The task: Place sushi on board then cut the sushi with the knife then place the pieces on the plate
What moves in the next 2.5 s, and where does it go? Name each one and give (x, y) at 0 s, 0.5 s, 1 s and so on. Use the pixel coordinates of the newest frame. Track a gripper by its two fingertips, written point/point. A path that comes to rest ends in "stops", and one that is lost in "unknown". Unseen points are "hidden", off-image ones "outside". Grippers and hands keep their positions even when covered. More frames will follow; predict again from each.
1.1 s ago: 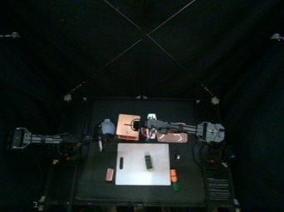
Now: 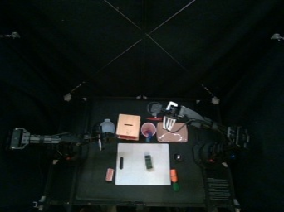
red plastic knife: (157, 119) (160, 130) (158, 147) (154, 150) (152, 151) (151, 152)
robot's left gripper: (116, 134)/(116, 134) (117, 138)/(117, 138) (123, 144)/(122, 151) (133, 145)/(132, 155) (139, 148)/(139, 158) (142, 148)/(142, 159)
robot's right gripper: (165, 120)/(166, 119) (174, 137)/(174, 136) (171, 150)/(171, 149) (167, 153)/(167, 151) (164, 153)/(164, 152) (164, 155)/(164, 154)

